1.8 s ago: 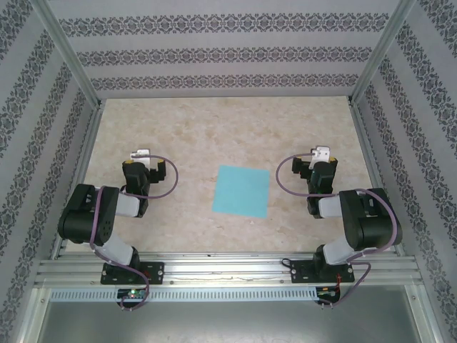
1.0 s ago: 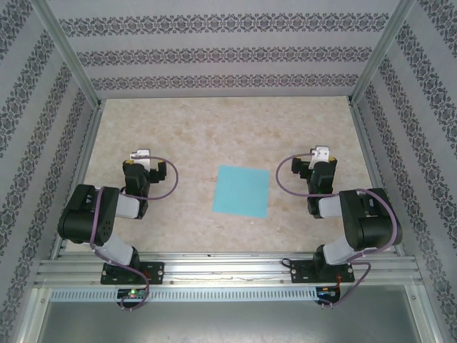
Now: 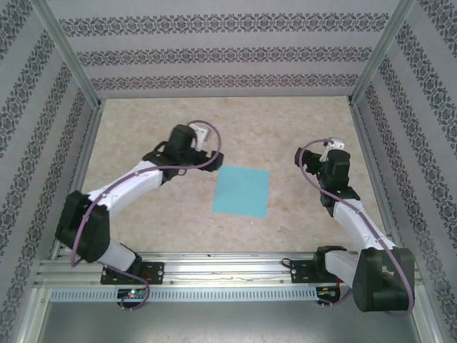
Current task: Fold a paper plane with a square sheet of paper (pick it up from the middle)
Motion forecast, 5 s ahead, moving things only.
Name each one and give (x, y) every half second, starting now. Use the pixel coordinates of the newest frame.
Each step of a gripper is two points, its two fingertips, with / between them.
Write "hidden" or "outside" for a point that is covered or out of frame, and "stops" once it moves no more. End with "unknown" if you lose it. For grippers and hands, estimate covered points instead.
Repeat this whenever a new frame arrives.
light blue paper sheet: (242, 191) (242, 191) (242, 191) (234, 191) (220, 190) (215, 189) stops
robot's left gripper: (197, 149)/(219, 157) (234, 175)/(255, 179) (233, 185)/(255, 189) (226, 190)/(248, 194) (202, 185)/(225, 191) (207, 167)/(232, 170) (207, 177)/(231, 181) (203, 188)/(227, 193) (203, 187)/(227, 192) (203, 189)/(227, 193) (203, 191)/(227, 193)
robot's right gripper: (303, 150)/(326, 156) (303, 163)/(324, 175) (303, 162)/(323, 173) (301, 163)/(321, 175) (267, 168)/(282, 177) (270, 164)/(279, 179) (275, 170)/(288, 185) (276, 174)/(291, 188) stops

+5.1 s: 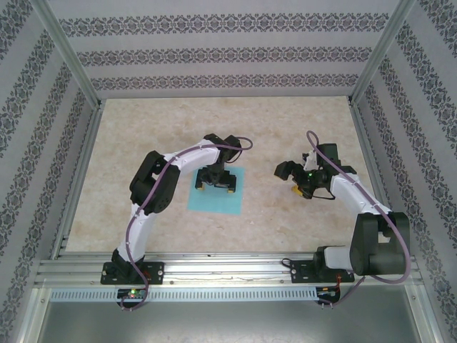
light blue paper sheet: (216, 189) (217, 189) (218, 185) (228, 176) (243, 170) (238, 179) (234, 180) stops
robot's left gripper: (204, 191)/(226, 193) (206, 190)/(225, 193) (212, 187)/(220, 189) (219, 174)/(226, 173) (240, 172)/(246, 169) (228, 184)/(237, 181) (215, 183)/(228, 180) stops
robot's right gripper: (275, 176)/(291, 189) (276, 176)/(292, 190) (276, 177)/(293, 190) (291, 167)/(309, 180) (295, 155)/(304, 169) (262, 167)/(270, 172) (256, 173)/(262, 177) (255, 179)/(258, 181) (245, 182)/(246, 182) (241, 182)/(241, 182) (240, 183)/(240, 183)

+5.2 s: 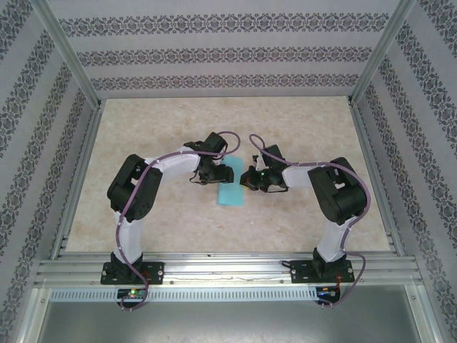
robot's right gripper: (240, 184)/(240, 184) (240, 184)/(240, 184) (240, 184)/(240, 184) (240, 184)/(240, 184) (240, 184)/(240, 184) (262, 162)/(263, 163) (270, 171)/(273, 173) (267, 174)/(270, 176) stops

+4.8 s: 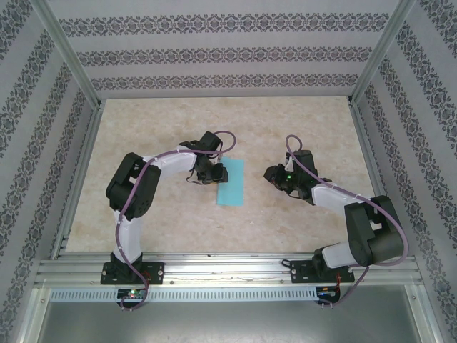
robot's left gripper: (217, 183)/(224, 182) (216, 183)/(224, 182) (216, 183)/(224, 182) (216, 183)/(224, 182) (216, 183)/(223, 182) (216, 183)/(224, 182) (216, 183)/(224, 182) (216, 183)/(224, 182) (216, 183)/(224, 182) (212, 177)/(221, 176) (228, 170)/(228, 170)
robot's right gripper: (264, 175)/(267, 177) (260, 175)/(263, 177) (258, 175)/(260, 177) (257, 176)/(259, 178) (255, 175)/(257, 177) (251, 176)/(254, 177) (239, 178)/(239, 178) (236, 182)/(237, 182) (239, 185)/(239, 185) stops

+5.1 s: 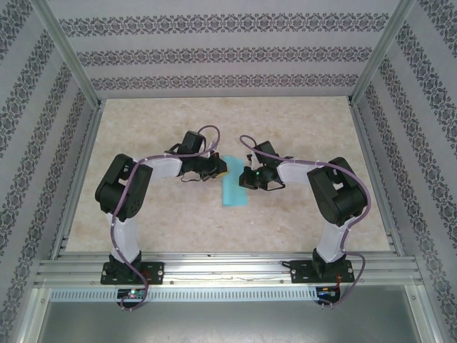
robot's left gripper: (228, 172)/(228, 172) (223, 180)/(223, 180) (223, 176)/(223, 176) (225, 189)/(225, 188) (223, 186)/(224, 186) (226, 196)/(226, 196) (224, 196)/(225, 196) (226, 202)/(227, 201) (224, 209)/(225, 208) (221, 206)/(223, 206) (223, 175)/(225, 174)

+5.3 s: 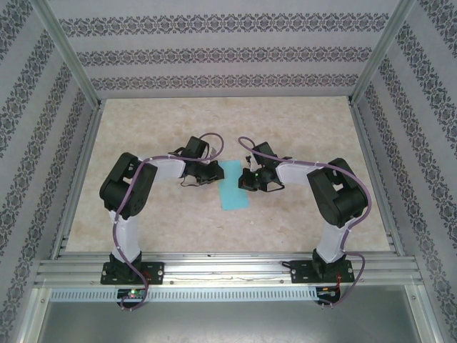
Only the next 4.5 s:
robot's left gripper: (221, 179)/(223, 179) (223, 175)/(225, 174) (221, 172)/(223, 171) (222, 170)/(224, 169) (218, 167)/(221, 165) (218, 160)/(221, 158) (215, 156)/(219, 154) (218, 172)/(220, 170) (223, 204)/(225, 203) (216, 204)/(219, 204)

